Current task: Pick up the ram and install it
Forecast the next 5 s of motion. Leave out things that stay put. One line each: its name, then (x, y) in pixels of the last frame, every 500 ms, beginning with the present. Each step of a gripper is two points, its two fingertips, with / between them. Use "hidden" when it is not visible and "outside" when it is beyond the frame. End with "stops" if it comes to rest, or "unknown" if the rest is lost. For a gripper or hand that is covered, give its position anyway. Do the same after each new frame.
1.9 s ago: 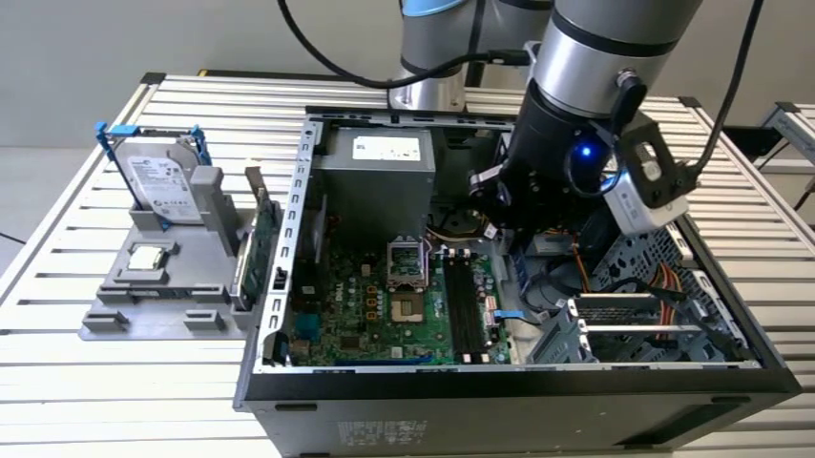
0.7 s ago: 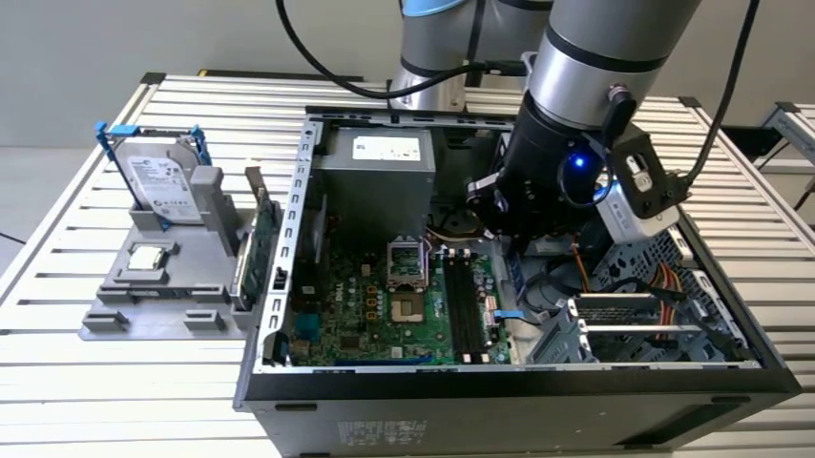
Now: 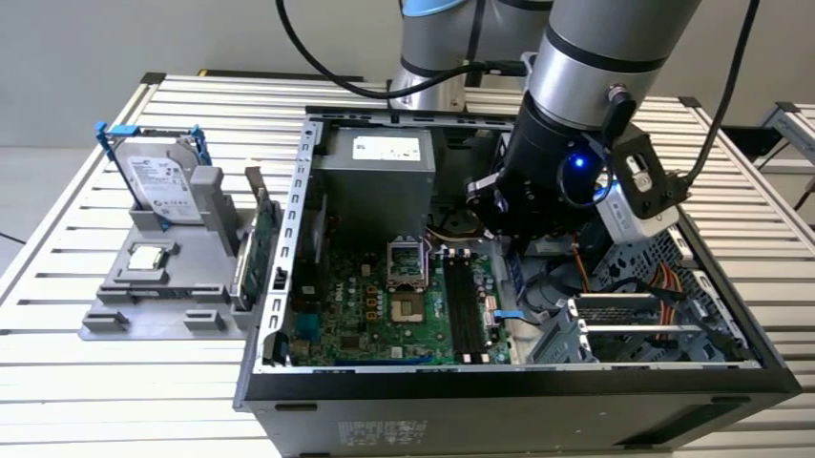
blue RAM stick: (514, 268) (514, 268) (514, 268) (514, 272) (513, 275) (512, 279) (510, 281) (508, 284) (507, 287) stops
gripper: (511, 253)/(511, 253) (511, 253)/(511, 253) (511, 253)/(511, 253) (510, 256)/(510, 256) (509, 259)/(509, 259) (508, 261)/(508, 261) (507, 264)/(507, 264) (505, 268)/(505, 268) (504, 271)/(504, 271) stops

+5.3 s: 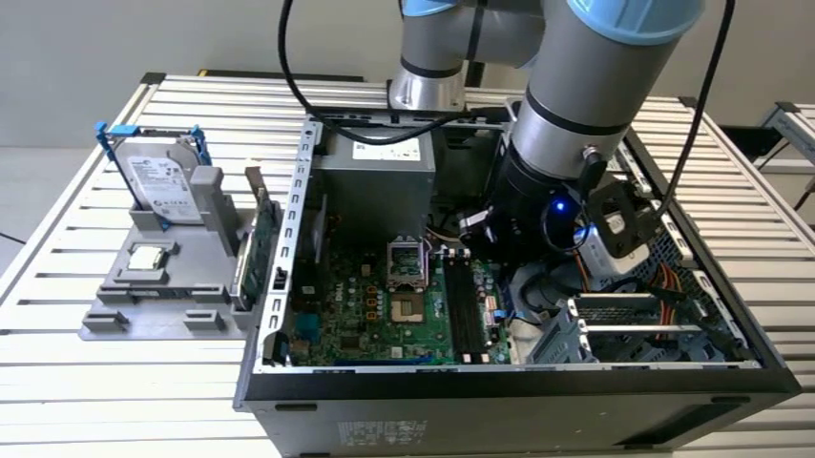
blue RAM stick: (502, 294) (501, 297) (500, 300) (498, 301) (498, 302) (497, 302) (495, 304) (494, 306) stops
gripper: (501, 277)/(501, 277) (500, 279)/(500, 279) (499, 282)/(499, 282) (498, 284)/(498, 284) (498, 284)/(498, 284) (498, 285)/(498, 285) (496, 286)/(496, 286) (494, 288)/(494, 288) (493, 290)/(493, 290) stops

